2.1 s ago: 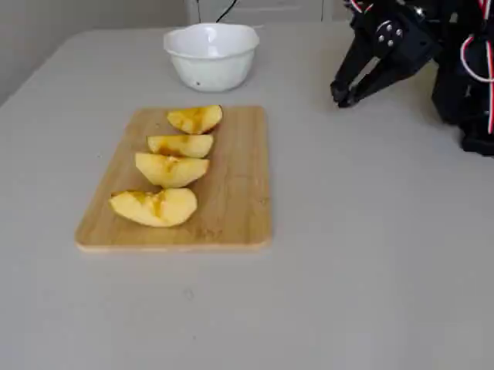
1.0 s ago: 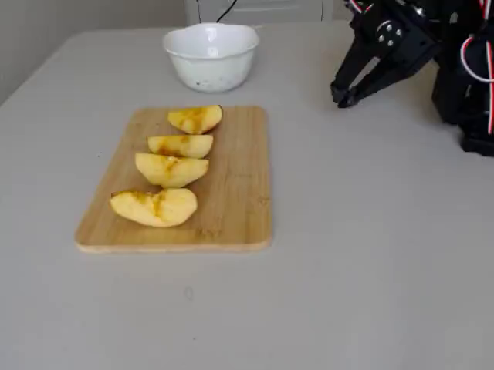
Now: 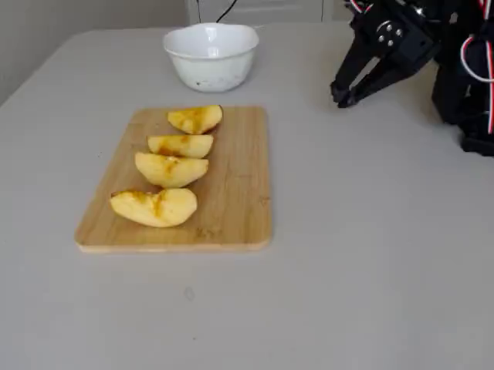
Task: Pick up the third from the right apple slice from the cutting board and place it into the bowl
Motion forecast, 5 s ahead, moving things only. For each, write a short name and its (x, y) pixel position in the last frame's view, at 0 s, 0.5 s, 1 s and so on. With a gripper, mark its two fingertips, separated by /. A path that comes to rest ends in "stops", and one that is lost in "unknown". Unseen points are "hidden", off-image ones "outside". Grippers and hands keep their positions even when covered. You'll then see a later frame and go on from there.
yellow apple slice: (171, 170) (171, 170) (171, 170) (171, 170) (171, 170) (171, 170) (171, 170) (164, 164) (163, 156) (158, 0) hidden
black robot gripper: (337, 100)/(343, 106) (343, 114)/(349, 116) (350, 128)/(355, 126) (295, 141)/(312, 132) (226, 154)/(257, 137) (156, 166)/(201, 142) (151, 185)/(189, 157) (164, 176)/(181, 159) (161, 166)/(184, 150) outside (175, 24)/(221, 27)

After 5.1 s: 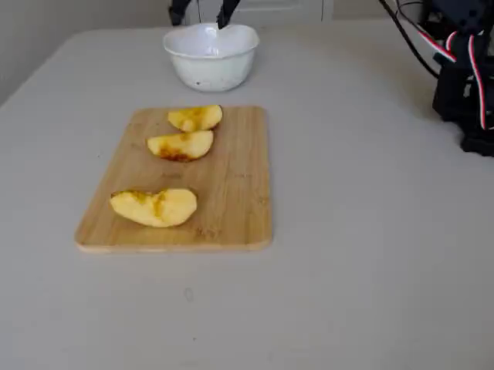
black robot gripper: (175, 24)/(221, 27) outside outside outside outside (338, 99)/(344, 105) stops

